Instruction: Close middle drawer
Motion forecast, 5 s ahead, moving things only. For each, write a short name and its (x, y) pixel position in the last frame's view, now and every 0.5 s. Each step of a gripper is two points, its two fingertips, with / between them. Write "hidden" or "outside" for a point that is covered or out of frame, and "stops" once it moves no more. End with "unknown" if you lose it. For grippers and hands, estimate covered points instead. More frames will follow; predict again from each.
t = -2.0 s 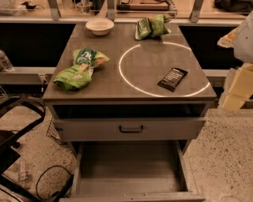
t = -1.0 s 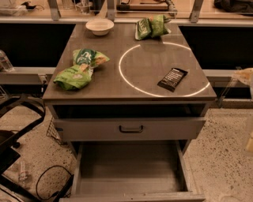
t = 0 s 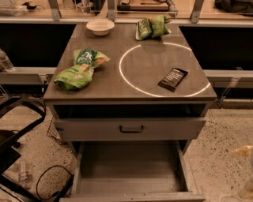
robot gripper: (232, 153)/(239, 195) (230, 168)/(232, 183) (228, 173)/(227, 190) (226, 176)/(223, 195) outside outside outside outside outside outside outside

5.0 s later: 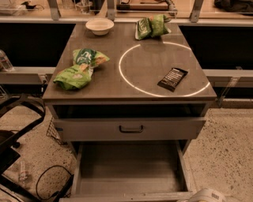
grey drawer with black handle: (131, 174) (131, 173) (131, 171) (131, 168) (130, 164) (130, 164) (130, 164) (130, 164) (130, 164) (130, 163) (130, 155)
robot gripper: outside outside (155, 197)/(161, 200) (149, 191)/(155, 197) (145, 185)/(151, 192) (145, 185)/(151, 192) (145, 185)/(151, 192) (145, 185)/(151, 192) (145, 185)/(151, 192) (145, 183)/(151, 191) (142, 175)/(150, 184)

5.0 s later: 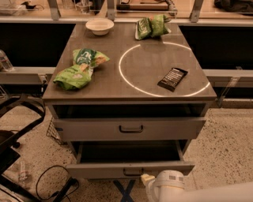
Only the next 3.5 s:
grey drawer with black handle: (130, 155) (130, 153) (130, 153) (130, 153) (130, 153) (130, 152) (130, 150) (130, 146)
robot gripper: (142, 175)/(150, 184) (141, 175)/(150, 184) (141, 181)/(150, 188) (144, 176)/(150, 183) (147, 170)/(150, 178) (150, 164)/(151, 173) (151, 159)/(152, 168) (149, 152)/(151, 161)

